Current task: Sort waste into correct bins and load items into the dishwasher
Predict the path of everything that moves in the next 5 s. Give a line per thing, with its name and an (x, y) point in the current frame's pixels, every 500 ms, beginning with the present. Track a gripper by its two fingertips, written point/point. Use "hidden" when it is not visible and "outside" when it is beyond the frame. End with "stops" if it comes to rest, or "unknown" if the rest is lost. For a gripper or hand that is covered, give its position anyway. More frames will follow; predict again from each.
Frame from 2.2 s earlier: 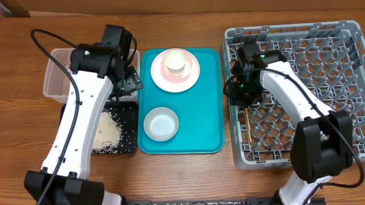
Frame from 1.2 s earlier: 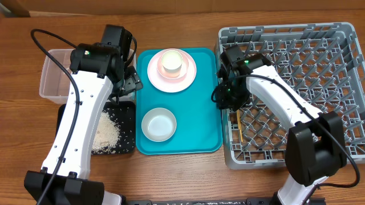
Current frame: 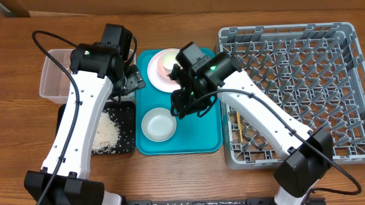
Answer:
grey bowl: (159, 125) (159, 125) (159, 125) (159, 125) (159, 125) (167, 125) (173, 125) stops
robot's left gripper: (104, 98)/(134, 85) (54, 122)/(77, 97) (38, 134)/(56, 104) stops
robot's right gripper: (173, 115)/(183, 111) (152, 125)/(162, 119) (139, 130)/(145, 125) (143, 133)/(148, 129) (155, 131)/(156, 130) (182, 121)/(182, 121) (182, 121)/(183, 120) (157, 127)/(175, 121) (157, 136)/(164, 132) (161, 138)/(166, 135) (165, 140)/(169, 138)

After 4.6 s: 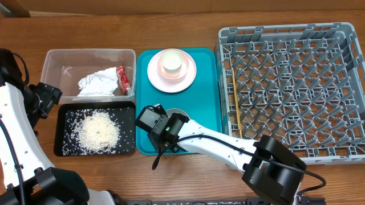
grey bowl: (175, 125) (176, 125) (178, 125) (182, 128) (194, 123) (211, 106) (228, 95) (239, 115) (236, 126) (243, 127) (245, 133)
robot's right gripper: (161, 138)/(166, 135) (165, 140)/(169, 137) (167, 142)/(171, 139) (168, 141)/(170, 140) (172, 141)/(172, 141) (187, 108)/(187, 108) (232, 92)/(232, 92) (246, 113)/(246, 113) (243, 122)/(243, 122) (251, 121)/(251, 121) (254, 126)/(257, 129)

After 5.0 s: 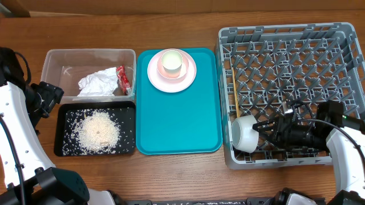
grey bowl: (245, 134) (245, 136) (245, 137) (245, 137) (245, 138) (249, 141) (251, 141) (251, 141) hidden hidden hidden
robot's right gripper: (254, 126)/(257, 129) (271, 112)/(279, 116) (267, 123)/(269, 124) (248, 130)/(250, 130) (236, 134)/(237, 134) (255, 134)/(258, 135) (235, 98)/(242, 98) (182, 87)/(189, 84) (161, 97)/(164, 94) (157, 99)/(161, 94) (162, 98)/(167, 92)

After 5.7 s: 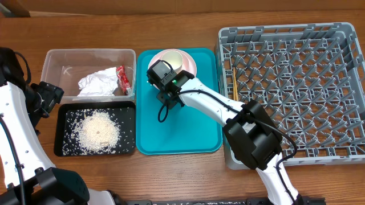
white cup: (172, 61) (178, 71) hidden hidden hidden hidden hidden hidden hidden hidden hidden
small pink bowl: (173, 65) (179, 75) hidden hidden hidden hidden hidden (183, 98) stops
pink plate: (172, 71) (177, 81) (179, 91) (180, 101) (180, 105) stops
robot's right gripper: (169, 97)/(174, 91) (176, 107)/(181, 101) (176, 121)/(181, 116) (165, 130)/(171, 124) (161, 105)/(165, 101) (167, 99)/(173, 95) (170, 106)/(176, 102) (172, 105)/(177, 101) (173, 103)/(177, 101) (174, 104)/(178, 101) (177, 103)/(177, 103)

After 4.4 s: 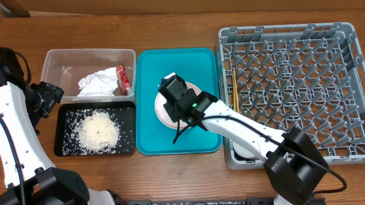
white cup: hidden hidden hidden (210, 47) (233, 44) (247, 37) (242, 31) (234, 37) (228, 45) (225, 48) (221, 50)
robot's right gripper: (174, 104)/(178, 101) (175, 103)/(177, 102) (172, 85)/(172, 85) (216, 48)/(216, 48) (262, 43)/(262, 43) (263, 33)/(263, 33) (255, 23)/(255, 23) (245, 32)/(245, 32) (237, 39)/(237, 39) (233, 42)/(233, 42) (229, 46)/(229, 46)

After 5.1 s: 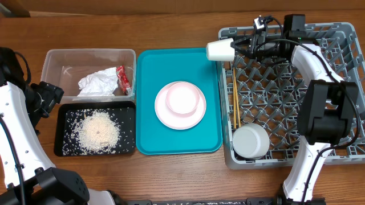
white cup: (221, 50) (226, 49) (233, 49) (233, 54) (233, 59) hidden (233, 59) stops
robot's right gripper: (230, 46)/(230, 46) (233, 49)/(233, 49) (240, 56)/(242, 59) (259, 55)/(262, 59) (239, 58)/(246, 60) (178, 97)/(188, 94) (172, 103)/(183, 100) (172, 105)/(185, 101) (167, 101)/(179, 98) (168, 109)/(178, 105) (172, 113)/(182, 110)

